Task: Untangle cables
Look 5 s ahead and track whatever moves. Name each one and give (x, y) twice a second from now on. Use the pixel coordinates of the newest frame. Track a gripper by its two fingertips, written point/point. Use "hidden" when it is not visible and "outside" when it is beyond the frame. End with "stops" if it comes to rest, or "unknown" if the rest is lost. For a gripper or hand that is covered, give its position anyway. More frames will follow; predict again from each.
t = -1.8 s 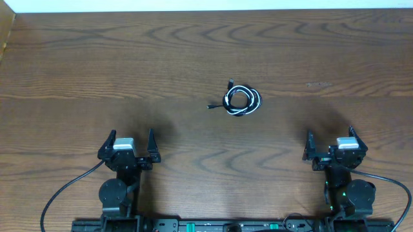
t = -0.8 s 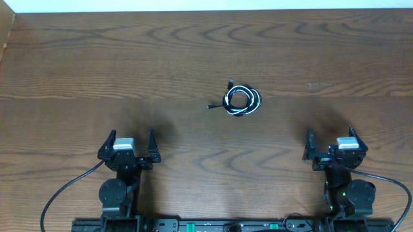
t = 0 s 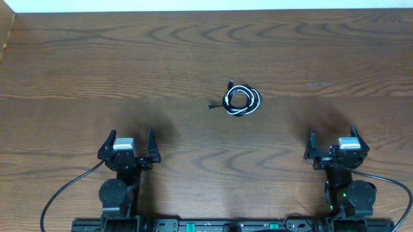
white cable: (243, 101) (243, 101) (243, 101) (243, 101) (243, 101) (243, 101) (243, 101) (242, 100) (237, 101) (230, 106) (227, 109)
black cable with small plugs: (239, 101) (239, 101) (239, 101) (239, 101) (239, 101) (239, 101) (239, 101) (239, 101) (234, 101) (229, 106) (227, 108)
black cable with large USB plug: (241, 99) (241, 99) (241, 99) (241, 99) (241, 99) (241, 99) (241, 99) (241, 99) (236, 100) (230, 104) (227, 106)
robot's left gripper: (116, 131)/(151, 131) (119, 134)/(152, 132) (120, 119)/(153, 116) (123, 117)/(156, 114) (122, 111)/(155, 108) (123, 99)/(156, 96) (148, 91)/(180, 93) (170, 95)/(200, 99) (184, 100)/(211, 103) (201, 106)/(218, 108) (206, 105)/(220, 107)
robot's right gripper: (311, 129)/(349, 127) (316, 129)/(353, 130) (318, 113)/(356, 115) (311, 108)/(346, 107) (305, 103)/(340, 101) (300, 84)/(331, 82) (274, 76)/(300, 72) (249, 90)/(265, 88) (250, 99)/(250, 99) (241, 103)/(241, 103) (237, 105)/(237, 105)

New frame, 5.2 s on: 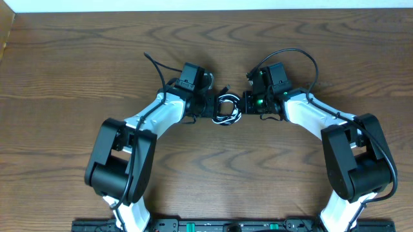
white cable: (226, 110) (228, 106) (228, 106) (227, 106) (230, 108) (234, 111) (231, 109) (216, 96) (217, 100) (223, 105) (229, 100)
black cable with small plugs: (226, 109) (227, 106) (228, 105) (226, 104) (228, 106) (233, 110) (231, 110) (219, 101) (220, 103) (225, 105) (228, 110)
black cable with large USB plug: (226, 107) (228, 104) (228, 104) (226, 102) (229, 105) (234, 108) (232, 109) (218, 98) (220, 100) (225, 102) (227, 103)
robot's left gripper: (206, 108)/(220, 109) (218, 111)/(219, 111) (208, 93)/(214, 92) (199, 99)/(207, 98) (207, 106)/(219, 105) (211, 116)/(223, 114) (218, 116)/(219, 116) (201, 90)/(202, 89) (204, 91)/(205, 91) (216, 87)/(217, 87) (185, 97)/(186, 97)
robot's right gripper: (237, 105)/(237, 105) (244, 110)/(244, 110) (245, 106)/(245, 106) (241, 100)/(241, 100) (241, 104)/(241, 104) (249, 108)/(249, 108) (252, 109)/(252, 109) (256, 93)/(261, 93) (224, 93)/(231, 90) (238, 102)/(238, 102) (267, 99)/(267, 99)

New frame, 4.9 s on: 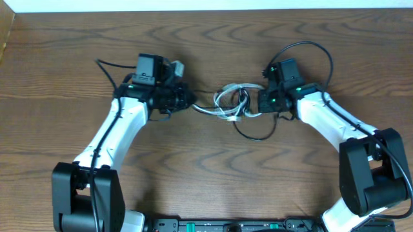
white cable: (230, 103) (225, 89) (237, 86) (237, 94) (237, 100) (235, 102) (236, 101) (238, 103) (239, 106) stops
black cable with small plugs: (232, 111) (210, 107) (211, 105) (220, 104) (227, 104) (225, 105) (222, 107) (220, 109) (220, 109) (220, 111) (217, 114)
black cable with large USB plug: (231, 104) (210, 98) (210, 96) (221, 96) (228, 97) (224, 101) (221, 102) (222, 103) (222, 105) (221, 105) (225, 103)
robot's left gripper: (195, 99)/(196, 99) (168, 100)/(169, 99) (174, 100)/(175, 99) (193, 90)/(194, 90) (215, 100)/(215, 99) (200, 105)/(212, 103) (189, 93)/(205, 92) (165, 89)/(187, 87) (198, 88)/(216, 91) (212, 88)/(228, 93) (215, 98)/(216, 98)
robot's right gripper: (262, 101)/(262, 101) (278, 71)/(278, 71) (302, 62)/(313, 62) (272, 78)/(282, 77) (241, 94)/(247, 92) (242, 99)/(242, 99) (238, 93)/(238, 93) (239, 96)/(239, 96) (234, 97)/(234, 97) (234, 95)/(234, 95) (250, 90)/(250, 90)

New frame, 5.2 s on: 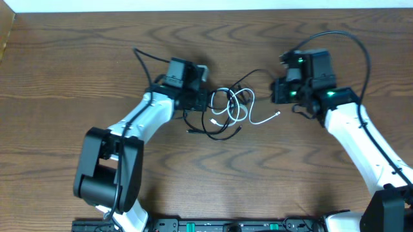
white cable: (237, 108) (218, 106) (215, 107) (216, 108) (216, 106) (216, 104) (220, 106) (219, 106) (219, 106) (219, 106) (223, 106)
black cable with small plugs: (214, 116) (203, 113) (201, 112) (201, 113) stops
black cable with large USB plug: (228, 101) (214, 98) (213, 91) (214, 86) (211, 83) (205, 81) (190, 89) (187, 86) (192, 80) (197, 77) (207, 75)
robot's left gripper: (205, 99)/(206, 99) (186, 81)/(187, 81) (210, 62)/(211, 63) (209, 60)/(209, 60) (206, 54)/(207, 54) (204, 48)/(205, 49) (174, 62)/(175, 62) (172, 50)/(173, 50) (182, 43)/(183, 43) (187, 40)/(187, 40) (169, 64)/(180, 60)
robot's right gripper: (277, 86)/(277, 86) (331, 90)/(331, 90) (269, 84)/(272, 83) (232, 93)/(236, 91) (226, 81)/(237, 78) (231, 80)/(231, 80) (272, 89)/(272, 89) (216, 92)/(219, 91) (189, 100)/(193, 94) (182, 98)/(185, 93) (196, 101)/(196, 101)

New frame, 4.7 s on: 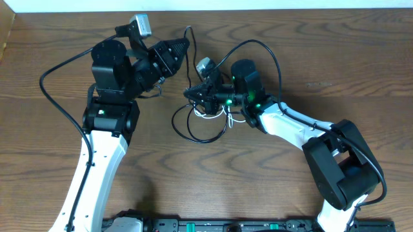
white cable: (219, 106) (228, 105) (242, 88) (254, 77) (276, 73) (319, 74) (319, 77) (313, 84) (315, 86) stops
black cable with small plugs: (203, 111) (205, 112) (219, 98) (232, 89) (257, 87) (304, 90) (309, 90) (297, 89) stops
black cable with large USB plug: (197, 76) (215, 73) (244, 56) (278, 52) (330, 42) (361, 48) (346, 42) (334, 37) (323, 41) (317, 26) (371, 42)
robot's left gripper: (186, 42)/(187, 41) (158, 80)/(173, 75) (168, 93)/(178, 90) (173, 96)/(183, 92) (183, 98)/(193, 95) stops
robot's right gripper: (185, 94)/(185, 94) (209, 91)/(209, 91) (252, 10)/(252, 10) outside outside outside outside outside outside outside outside

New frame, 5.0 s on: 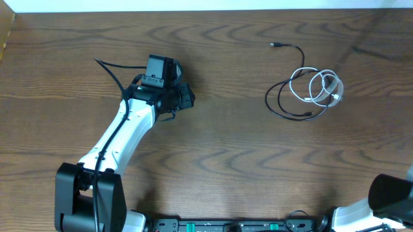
white cable: (317, 87) (321, 88) (322, 86) (323, 85) (323, 85) (322, 83) (321, 77) (321, 71) (319, 71) (316, 75) (316, 75)
black cable with large USB plug: (371, 42) (387, 59) (386, 79) (382, 100) (377, 113) (375, 112) (369, 110) (363, 107) (354, 103) (346, 100) (346, 100)
robot's right gripper: outside outside outside (383, 57)/(411, 75) (351, 73)/(364, 81) (345, 81)/(355, 89) (337, 78)/(339, 80) (336, 67)/(336, 67) (340, 33)/(341, 34) (340, 47)/(344, 50) (308, 70)/(314, 71)

